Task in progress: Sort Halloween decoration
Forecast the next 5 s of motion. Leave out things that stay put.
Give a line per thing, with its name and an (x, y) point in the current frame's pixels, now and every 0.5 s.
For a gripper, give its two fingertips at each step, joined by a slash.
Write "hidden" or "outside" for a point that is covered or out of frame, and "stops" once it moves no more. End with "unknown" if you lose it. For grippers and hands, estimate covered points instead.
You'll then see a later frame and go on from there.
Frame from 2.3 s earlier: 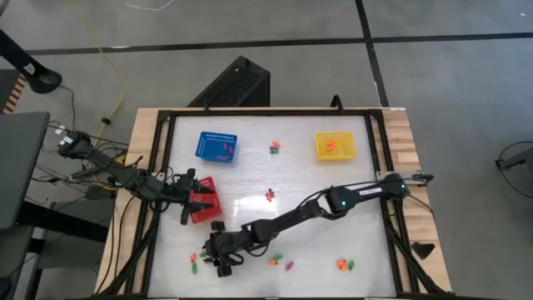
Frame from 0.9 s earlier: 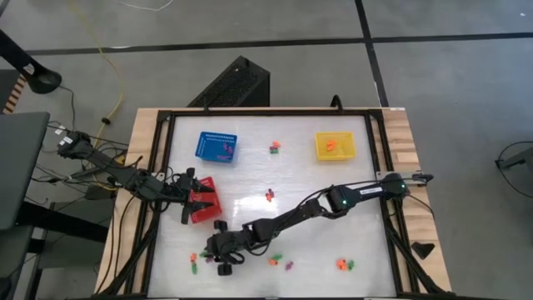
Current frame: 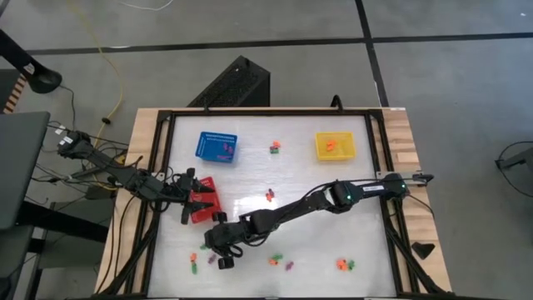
small green decoration: (204, 247) (204, 245) (203, 244) (204, 240) (204, 226) (204, 215) (205, 213) (206, 212) (207, 207) (208, 197) (209, 192)
robot's left gripper: (215, 192)/(214, 204) (215, 192)/(214, 204) (215, 192)/(214, 204) (215, 192)/(214, 204) (210, 182)/(212, 193) (196, 171)/(202, 179) stops
robot's right gripper: (206, 245)/(206, 243) (203, 253)/(202, 243) (203, 251)/(202, 236) (207, 245)/(207, 242) (203, 240)/(202, 237) (205, 207)/(205, 204) (210, 196)/(210, 193) (210, 210)/(211, 207) (205, 209)/(206, 206) (214, 195)/(215, 192) (212, 199)/(214, 196)

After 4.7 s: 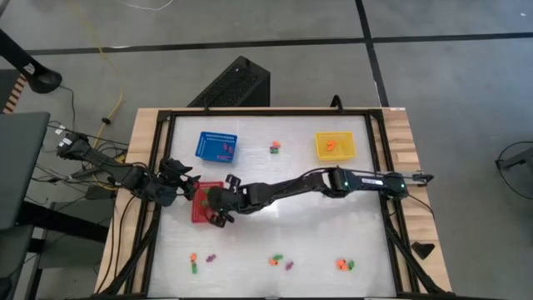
robot's left gripper: (194, 168)/(201, 176) (194, 168)/(201, 176) (194, 169)/(201, 177) (197, 169)/(204, 178) (209, 175)/(213, 186) (211, 169)/(214, 181) stops
robot's right gripper: (213, 199)/(214, 196) (212, 197)/(213, 194) (212, 201)/(215, 191) (273, 195)/(274, 184) (301, 201)/(303, 190) (309, 203)/(315, 195) (277, 205)/(281, 197) (316, 250)/(319, 240) (341, 263)/(347, 254) (339, 265)/(347, 259) (339, 269)/(349, 260)

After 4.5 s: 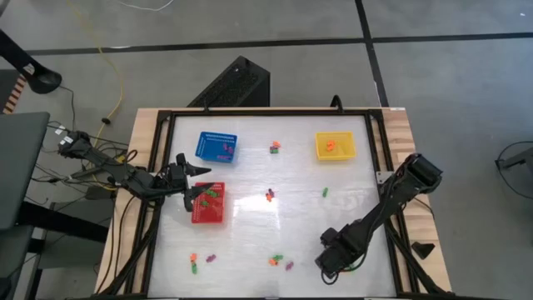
robot's right gripper: (339, 265)/(347, 259) (339, 269)/(349, 260) (336, 269)/(347, 260) (335, 268)/(346, 260) (336, 270)/(346, 262) (337, 269)/(344, 263) (336, 268)/(342, 262) (334, 264)/(339, 259) (315, 230)/(319, 224) (318, 165)/(322, 161) (332, 148)/(337, 144)

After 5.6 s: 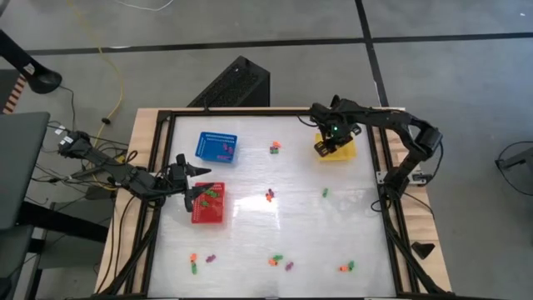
small green decoration: (274, 152) (274, 152) (274, 152) (274, 152) (274, 152) hidden (274, 152) (271, 159) (268, 169) (260, 183) (222, 201)
small purple decoration: (273, 148) (273, 148) (273, 148) (273, 148) (273, 148) (273, 148) (273, 148) (271, 145) (268, 140) stops
robot's right gripper: (334, 152)/(342, 147) (334, 155)/(343, 149) (316, 177)/(324, 169) (267, 200)/(269, 188) (267, 190)/(268, 179) (273, 148)/(280, 141) (273, 155)/(277, 146) (275, 153)/(276, 150) (274, 153)/(274, 153) (264, 183)/(264, 183) (225, 203)/(225, 203)

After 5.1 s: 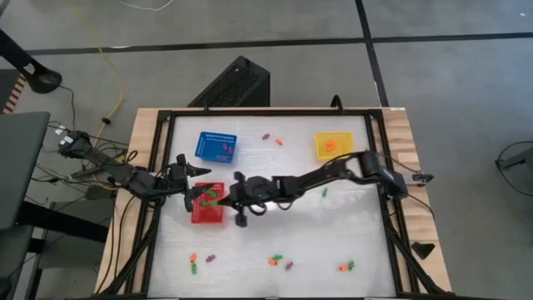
robot's right gripper: (218, 204)/(218, 204) (208, 207)/(208, 203) (210, 207)/(210, 198) (252, 211)/(252, 202) (263, 219)/(261, 211) (292, 202)/(293, 193) (330, 217)/(335, 212) (330, 269)/(330, 261) (339, 284)/(339, 275) (341, 279)/(341, 270) (343, 274)/(343, 265)

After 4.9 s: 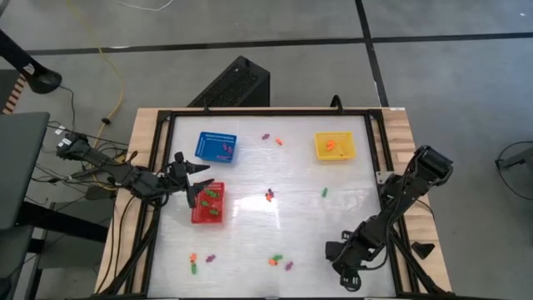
small orange decoration: hidden hidden hidden (317, 233) hidden hidden hidden hidden (326, 147) stops
robot's right gripper: (343, 274)/(343, 265) (344, 272)/(344, 265) (338, 265)/(338, 265) (317, 233)/(317, 232) (308, 170)/(308, 169) (328, 142)/(329, 141) (329, 139)/(333, 136) (296, 150)/(301, 145) (255, 213)/(255, 205) (276, 263)/(274, 255) (280, 259)/(279, 252)

